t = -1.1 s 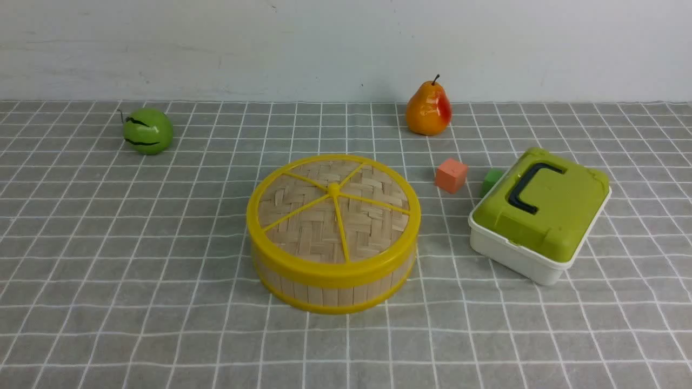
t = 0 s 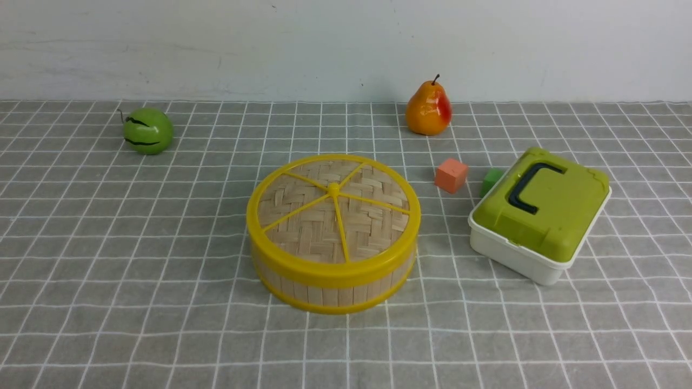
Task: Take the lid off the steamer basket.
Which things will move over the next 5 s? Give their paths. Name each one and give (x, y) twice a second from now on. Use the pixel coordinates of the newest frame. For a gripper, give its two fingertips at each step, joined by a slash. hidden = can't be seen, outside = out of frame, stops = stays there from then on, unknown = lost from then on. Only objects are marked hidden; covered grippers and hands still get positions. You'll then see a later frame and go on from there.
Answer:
woven bamboo steamer lid with yellow rim: (334, 217) (334, 217) (334, 217) (334, 217) (334, 217) (334, 217) (334, 217) (334, 217) (320, 196) (211, 79) (104, 193)
robot's left gripper: outside outside outside outside (239, 93)/(239, 93) (320, 163)/(328, 165) (324, 180)/(352, 189) (327, 190)/(341, 195) (327, 179)/(337, 182) (173, 11)/(188, 15) (94, 183)/(107, 182)

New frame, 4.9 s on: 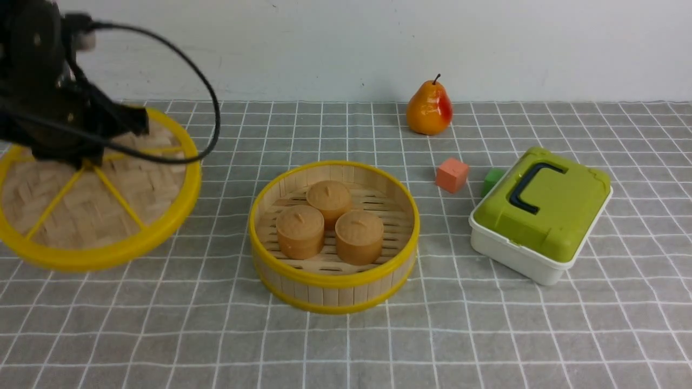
woven bamboo steamer lid with yellow rim: (96, 189) (155, 221) (160, 238) stops
robot's left gripper: (82, 154)/(95, 153) (141, 202)/(156, 200) (80, 59)/(85, 58) outside (20, 287)/(20, 287) outside outside outside stops

